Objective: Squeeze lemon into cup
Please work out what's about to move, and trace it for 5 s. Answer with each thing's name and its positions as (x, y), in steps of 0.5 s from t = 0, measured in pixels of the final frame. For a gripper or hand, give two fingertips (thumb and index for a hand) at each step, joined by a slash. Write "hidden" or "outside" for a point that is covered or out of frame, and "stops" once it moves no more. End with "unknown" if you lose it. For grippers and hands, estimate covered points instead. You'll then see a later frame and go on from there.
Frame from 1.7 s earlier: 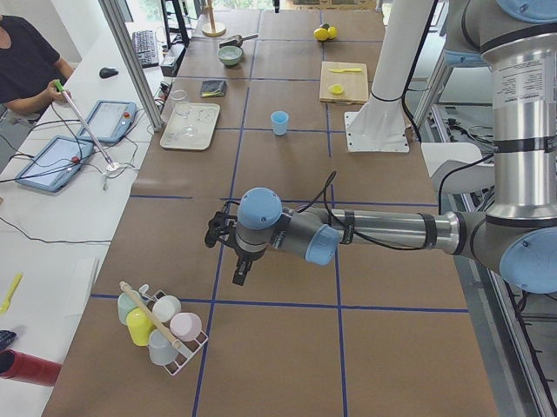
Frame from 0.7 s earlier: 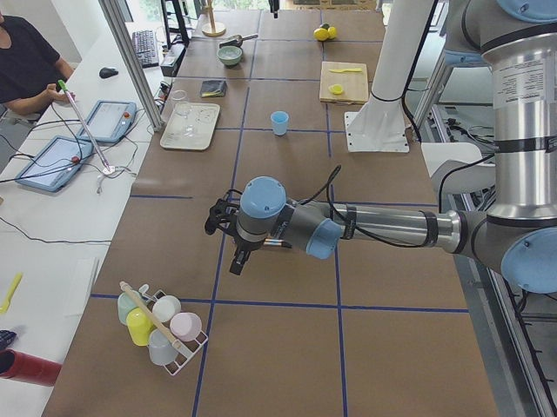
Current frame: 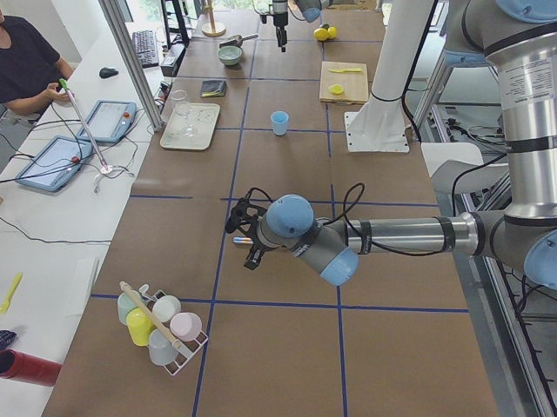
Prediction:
hand on the left: (63, 85)/(72, 93) (82, 81)/(91, 84) (101, 77)/(109, 75) (111, 75)/(118, 70) stops
robot's left gripper: (249, 259)/(263, 231) (255, 250)/(268, 222) stops
robot's right gripper: (281, 53)/(278, 48) (306, 79)/(305, 72) (330, 87)/(329, 79) (340, 90)/(339, 81) (334, 92)/(334, 82) (329, 97)/(330, 87) stops

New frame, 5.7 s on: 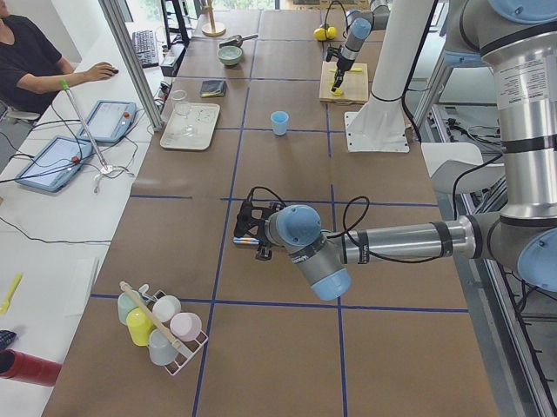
yellow lemon slice: (334, 86) (333, 82) (332, 81) (327, 81) (314, 82) (298, 90) (283, 99) (281, 104) hidden hidden hidden
robot's right gripper: (330, 92)/(330, 87) (330, 88)/(330, 84) (329, 87)/(330, 84) (326, 87)/(327, 84) (314, 90)/(315, 87) (288, 97)/(290, 95) (276, 108)/(279, 105) (275, 111)/(278, 108) (274, 114)/(278, 110) (273, 115)/(279, 108) (273, 106)/(280, 99)

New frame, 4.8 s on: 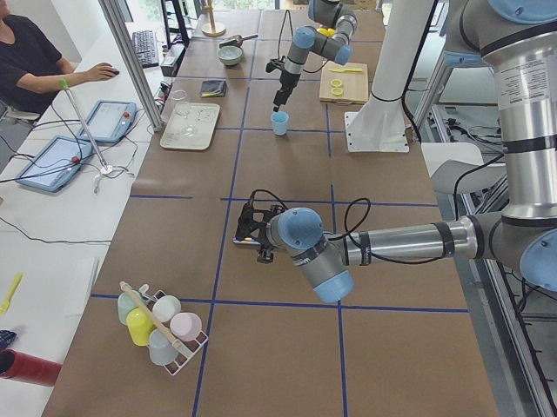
hand on the left: (111, 75)/(118, 70) (96, 71)/(103, 67) (74, 79)/(81, 87) (62, 83)/(70, 97) (60, 84)/(68, 97) (58, 86)/(66, 98) (61, 85)/(68, 95) (66, 83)/(72, 90) stops
robot's left gripper: (260, 250)/(268, 221) (249, 245)/(255, 219) (235, 241)/(240, 217) (240, 239)/(245, 220) (248, 243)/(254, 224) (245, 249)/(250, 231) (243, 251)/(247, 232) (243, 250)/(247, 233) stops
robot's right gripper: (273, 113)/(280, 106) (272, 85)/(278, 78) (274, 65)/(277, 56) (280, 59)/(282, 50) stops

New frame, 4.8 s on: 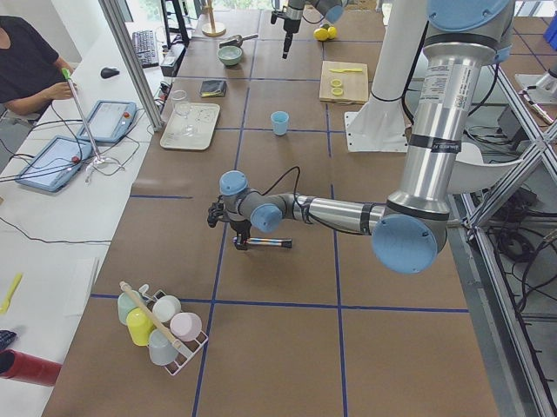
steel muddler with black tip: (263, 242) (263, 218) (263, 193) (267, 162) (270, 116) (270, 105) (270, 100) (270, 95) (271, 99) (272, 106) (274, 108)
robot's left gripper: (244, 250)/(247, 237) (244, 244)/(245, 237) (239, 216)/(241, 210) (250, 159)/(254, 154) (256, 109)/(261, 104) (253, 83)/(258, 79) (256, 83)/(260, 79) (260, 84)/(264, 80) (261, 90)/(265, 86) (264, 98)/(267, 94) (266, 100)/(269, 96)

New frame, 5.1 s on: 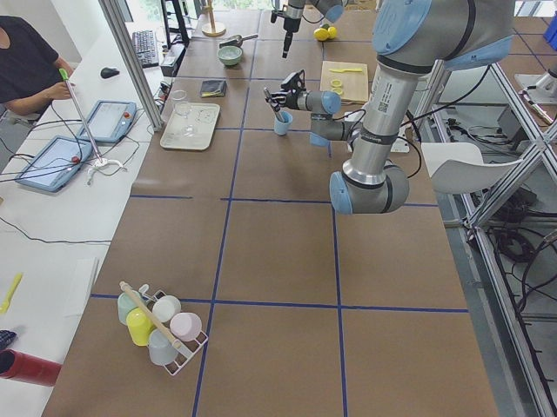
steel muddler with black tip: (274, 109) (270, 96) (265, 83) (254, 85) (240, 104) (247, 143) (254, 182) (259, 205) (263, 219) (265, 229) (265, 231)
robot's left gripper: (266, 100)/(270, 96) (267, 95)/(271, 91) (263, 79)/(268, 75) (244, 66)/(248, 62) (227, 97)/(231, 93) (231, 144)/(234, 139) (236, 190)/(238, 184) (242, 216)/(243, 211) (245, 230)/(247, 224) (247, 234)/(249, 228) (248, 237)/(249, 231)

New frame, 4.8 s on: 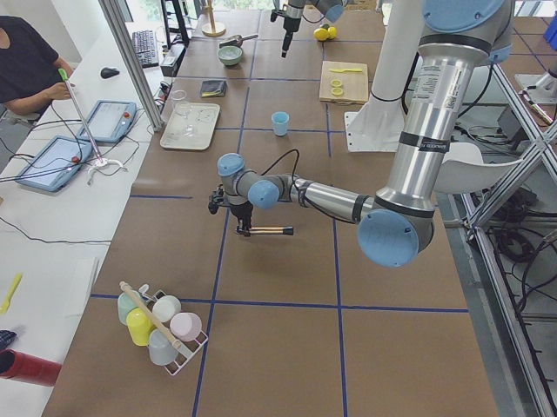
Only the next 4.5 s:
robot's left gripper: (248, 236)/(249, 230) (248, 237)/(249, 231) (248, 238)/(249, 231) (245, 233)/(248, 223) (227, 214)/(233, 199) (216, 241)/(229, 217) (215, 282)/(230, 255) (230, 284)/(239, 254) (238, 281)/(246, 252) (239, 279)/(246, 250)
robot's right gripper: (281, 58)/(284, 51) (281, 58)/(284, 51) (281, 58)/(284, 51) (281, 57)/(283, 50) (276, 47)/(279, 40) (272, 25)/(272, 18) (278, 10)/(275, 3) stops

